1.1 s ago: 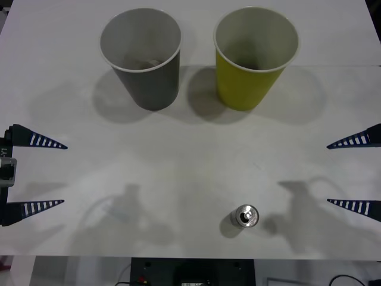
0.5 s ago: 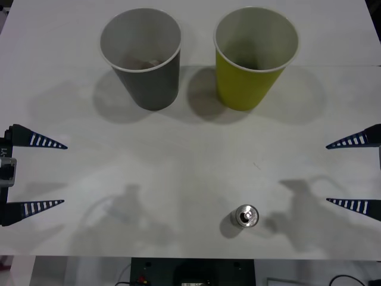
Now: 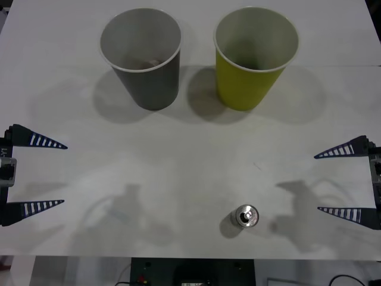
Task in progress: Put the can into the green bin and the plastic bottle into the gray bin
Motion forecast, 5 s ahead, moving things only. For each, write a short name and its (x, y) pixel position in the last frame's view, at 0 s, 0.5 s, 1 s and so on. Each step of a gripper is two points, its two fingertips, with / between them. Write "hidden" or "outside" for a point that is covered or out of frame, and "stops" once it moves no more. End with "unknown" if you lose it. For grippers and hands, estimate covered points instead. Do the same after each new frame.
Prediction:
black soda can: (245, 216) (245, 216) (245, 216) (245, 216) (245, 216) (245, 216) (245, 216) (245, 214) (253, 204) (264, 192) (275, 176)
robot's right gripper: (321, 206)/(317, 159) (317, 214)/(310, 168) (304, 220)/(300, 176) (286, 221)/(283, 179) (265, 229)/(262, 187) (240, 233)/(239, 192) (233, 234)/(232, 197) (232, 218)/(232, 212) (234, 212)/(234, 209) (250, 200)/(250, 197) (261, 180)/(261, 177)

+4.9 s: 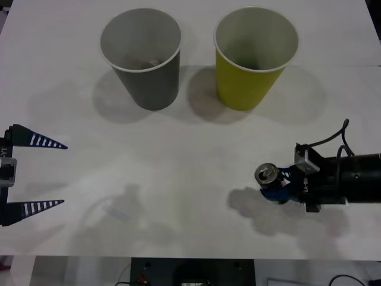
black soda can: (272, 183) (283, 156) (294, 130) (301, 99) (290, 53) (274, 27) hidden hidden hidden hidden hidden
robot's right gripper: (260, 186)/(260, 183) (265, 165)/(266, 163) (278, 144)/(280, 142) (288, 99)/(289, 97) (279, 54)/(281, 52) (260, 25)/(262, 23) (250, 27)/(260, 21) (247, 27)/(274, 4) (270, 45)/(286, 17) (294, 103)/(299, 60) (319, 150)/(317, 101)

